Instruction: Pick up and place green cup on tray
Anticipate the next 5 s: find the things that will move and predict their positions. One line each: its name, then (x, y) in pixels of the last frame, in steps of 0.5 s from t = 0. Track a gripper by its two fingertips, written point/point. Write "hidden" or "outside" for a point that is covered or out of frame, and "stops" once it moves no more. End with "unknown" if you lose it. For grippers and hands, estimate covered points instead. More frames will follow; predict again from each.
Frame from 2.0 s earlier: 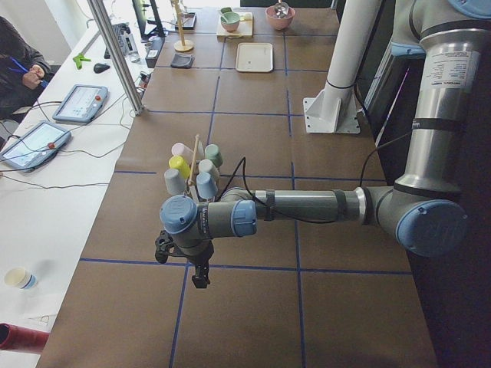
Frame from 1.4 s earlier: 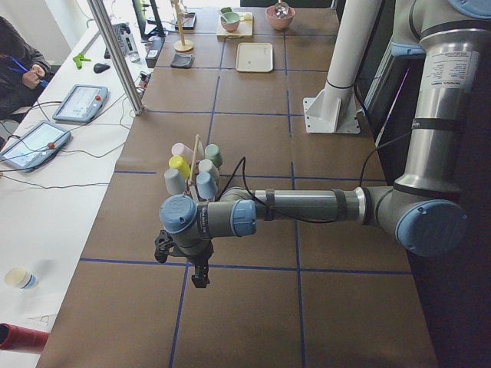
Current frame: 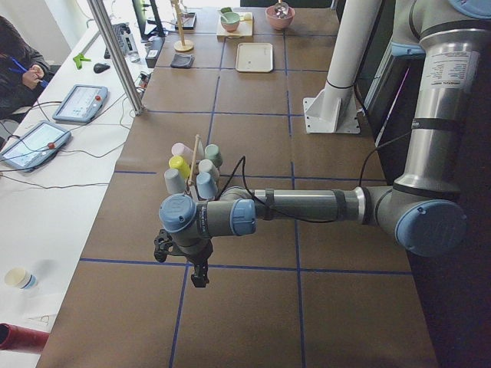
robot's left gripper: (206, 281)/(210, 253) (205, 280)/(210, 252) (204, 276)/(208, 248) (203, 274)/(208, 246) (202, 271)/(208, 244) (202, 270)/(207, 242) (201, 267)/(207, 239) (200, 265)/(206, 238) (200, 264)/(206, 237) (199, 263)/(205, 235) (198, 261)/(203, 233)
robot's right gripper: (239, 0)/outside (239, 2)/outside (243, 12)/(245, 5) (249, 26)/(251, 20) (253, 39)/(256, 32) (256, 45)/(258, 39) (256, 48)/(257, 41) (256, 48)/(257, 44) (256, 47)/(256, 46) (255, 46)/(255, 45) (253, 42)/(254, 41)

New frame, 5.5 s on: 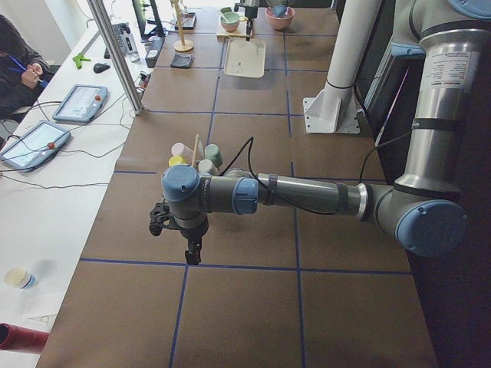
cream rectangular tray: (245, 58) (243, 71) (240, 85) (236, 98) (236, 105) (240, 108) (243, 112) stops
robot's left gripper: (198, 261)/(203, 233) (198, 261)/(203, 234) (199, 261)/(204, 234) (199, 261)/(204, 234) (199, 261)/(204, 234) (199, 261)/(204, 234) (199, 262)/(204, 234) (198, 259)/(203, 232) (189, 226)/(198, 201) (185, 192)/(199, 171) (187, 168)/(205, 156)
robot's right gripper: (248, 42)/(248, 42) (244, 51)/(244, 51) (243, 72)/(243, 72) (239, 85)/(239, 84) (242, 90)/(242, 89) (245, 91)/(245, 91) (247, 93)/(248, 92) (246, 90)/(248, 87) (243, 81)/(246, 77) (238, 69)/(242, 65) (235, 57)/(239, 50)

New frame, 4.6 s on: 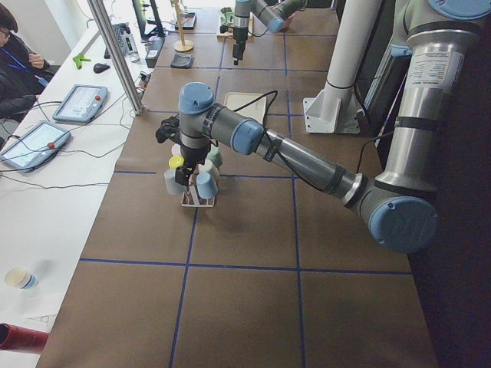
robot's left gripper: (186, 184)/(201, 165) (189, 163)/(208, 154) (191, 140)/(213, 146) (208, 123)/(227, 135) (218, 128)/(235, 142) (218, 130)/(232, 143) (218, 136)/(230, 148) (218, 143)/(230, 154) (214, 144)/(225, 155) (209, 147)/(221, 159) (209, 150)/(221, 161)
robot's right gripper: (237, 66)/(241, 61) (235, 53)/(238, 45) (236, 44)/(237, 35) (238, 32)/(237, 22) (240, 24)/(238, 15) stops

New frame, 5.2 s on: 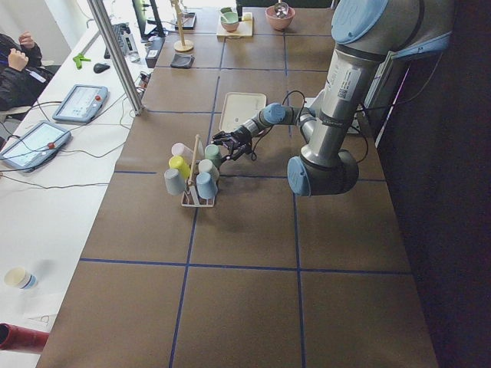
green cup: (214, 156) (214, 156) (214, 155) (214, 155) (213, 155) (212, 153) (210, 151) (210, 150) (210, 147) (210, 144) (210, 139)
robot's left gripper: (208, 150)/(220, 162) (206, 151)/(218, 163) (205, 152)/(217, 164) (205, 153)/(216, 165) (203, 154)/(214, 165) (202, 155)/(212, 164) (201, 153)/(210, 162) (201, 150)/(209, 159) (200, 148)/(209, 157) (201, 145)/(209, 154) (202, 140)/(210, 149)

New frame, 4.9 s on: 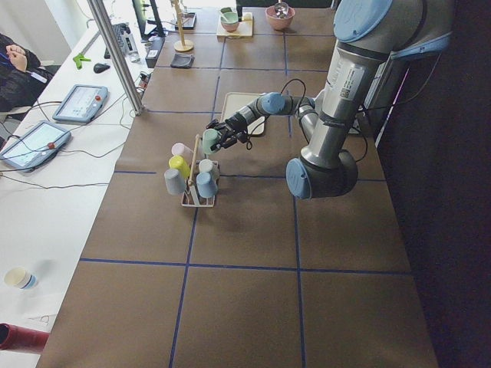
green cup: (210, 141) (212, 130) (213, 118) (215, 107) (218, 101) (218, 97) (216, 92) (221, 93) (225, 95) (226, 97) (228, 100)
robot's left gripper: (202, 141)/(210, 150) (201, 127)/(210, 137) (200, 113)/(209, 124) (204, 105)/(213, 119) (206, 101)/(217, 111) (209, 99)/(219, 102) (207, 97)/(215, 95) (213, 100)/(220, 95) (220, 102)/(228, 95) (221, 101)/(229, 94) (221, 106)/(229, 98)

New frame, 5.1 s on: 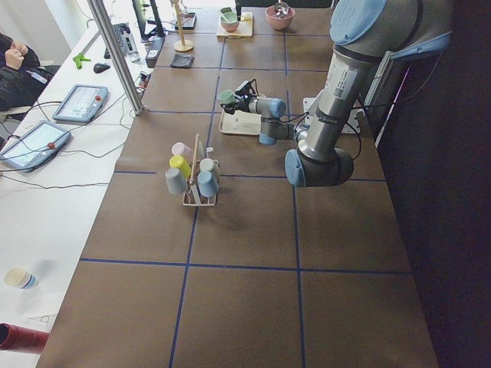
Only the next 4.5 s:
green cup: (228, 100) (234, 100) (237, 100) (238, 101) (239, 101) (239, 100) (239, 100) (239, 100) (240, 103) (240, 107)
robot's left gripper: (222, 105)/(230, 98) (230, 104)/(237, 96) (231, 108)/(238, 100) stops

